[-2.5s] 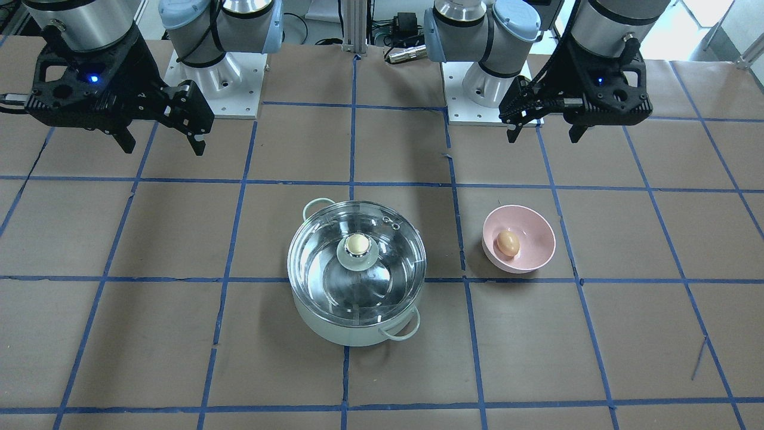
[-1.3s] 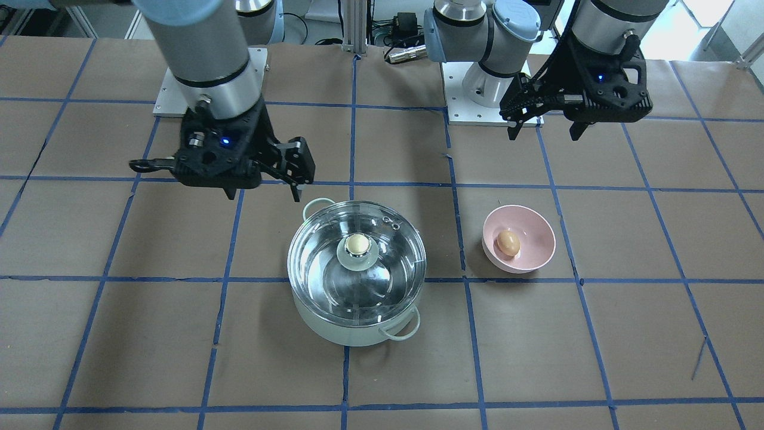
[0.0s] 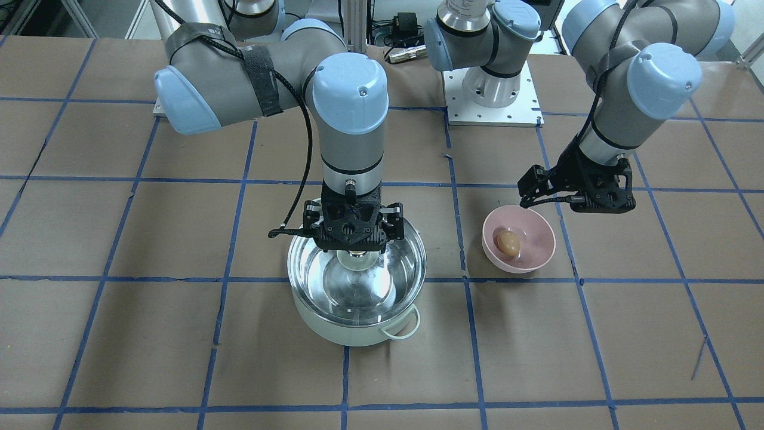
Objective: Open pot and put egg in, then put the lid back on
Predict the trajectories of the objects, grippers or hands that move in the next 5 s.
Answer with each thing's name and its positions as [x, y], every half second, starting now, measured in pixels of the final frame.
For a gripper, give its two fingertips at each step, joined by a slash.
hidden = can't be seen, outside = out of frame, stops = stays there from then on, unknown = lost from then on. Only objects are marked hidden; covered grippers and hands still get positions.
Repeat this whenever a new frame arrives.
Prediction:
glass pot lid: [357, 262] [357, 262] [357, 262] [355, 260] [351, 258] [347, 255] [321, 244] [261, 221] [201, 198] [172, 186] [165, 182]
robot's left gripper: [570, 205]/[525, 204] [564, 217]/[520, 217] [553, 219]/[512, 225] [537, 222]/[499, 231] [533, 234]/[496, 243] [530, 233]/[494, 244] [527, 232]/[492, 243] [524, 234]/[494, 245] [522, 236]/[494, 246] [520, 237]/[494, 246] [515, 239]/[498, 246]
robot's right gripper: [379, 250]/[327, 248] [379, 250]/[331, 249] [374, 252]/[336, 250] [372, 253]/[338, 252] [369, 253]/[341, 253] [367, 246]/[339, 245] [342, 229]/[311, 228] [259, 199]/[226, 196] [196, 177]/[160, 175] [177, 167]/[142, 167] [174, 165]/[138, 165]

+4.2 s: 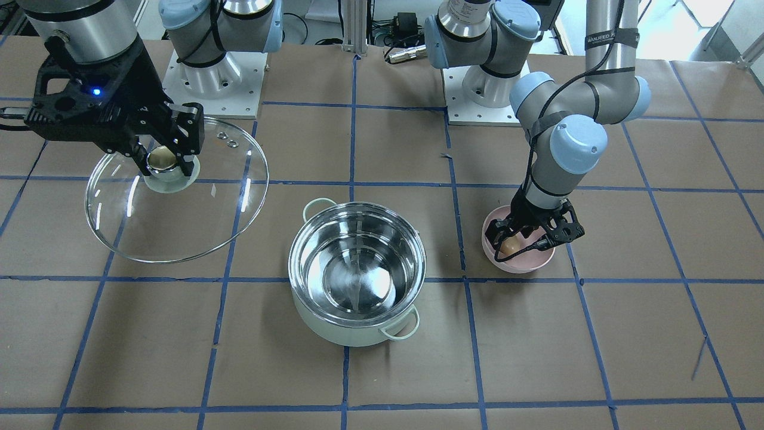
glass pot lid: [177, 189] [170, 184] [164, 181] stops
brown egg: [509, 242] [509, 243] [511, 244] [515, 245] [520, 246] [517, 249] [495, 254] [472, 259] [439, 261] [403, 261] [395, 267]
robot's left gripper: [522, 236]/[494, 246] [518, 237]/[495, 246] [514, 240]/[498, 246] [514, 240]/[499, 246] [522, 245]/[506, 251] [526, 246]/[509, 252] [520, 249]/[502, 254] [490, 253]/[469, 257] [428, 252]/[405, 254] [404, 258]/[382, 259] [410, 260]/[388, 262]
robot's right gripper: [188, 173]/[152, 172] [174, 166]/[139, 166] stops

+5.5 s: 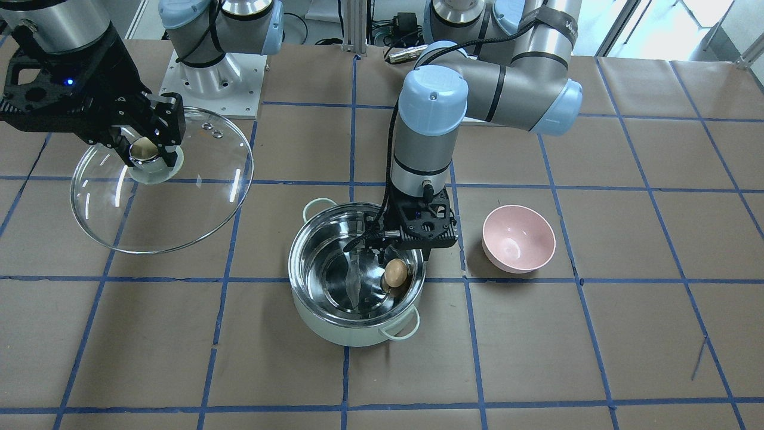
glass pot lid: [161, 180] [179, 187] [250, 215] [327, 247] [342, 254] [352, 259] [358, 262] stops
robot's left gripper: [421, 259]/[383, 261] [487, 234]/[433, 237] [564, 147]/[506, 149] [577, 134]/[518, 135] stops
robot's right gripper: [171, 162]/[136, 162] [184, 166]/[148, 165] [270, 207]/[237, 205] [341, 234]/[311, 229] [364, 246]/[336, 243] [369, 250]/[341, 247] [371, 252]/[343, 249] stops

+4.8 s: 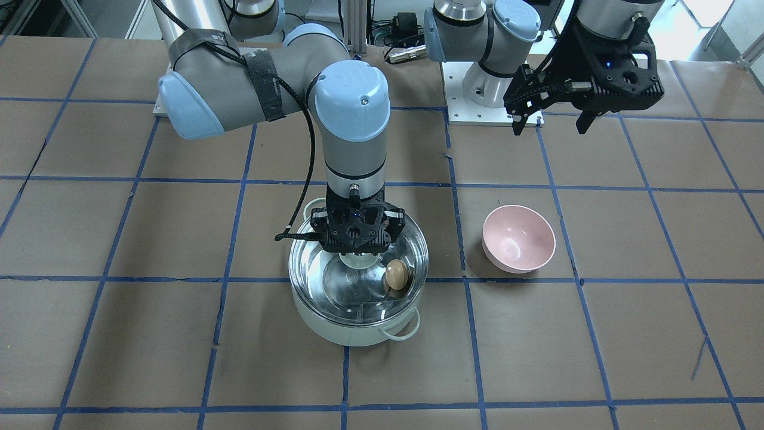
robot's right gripper: [372, 252]/[344, 251] [372, 254]/[345, 254] [374, 250]/[339, 251] [377, 238]/[325, 238] [329, 218]/[271, 214] [236, 177]/[173, 171] [217, 163]/[153, 157] [218, 163]/[154, 157] [220, 162]/[156, 157] [222, 164]/[158, 158] [228, 168]/[165, 163]

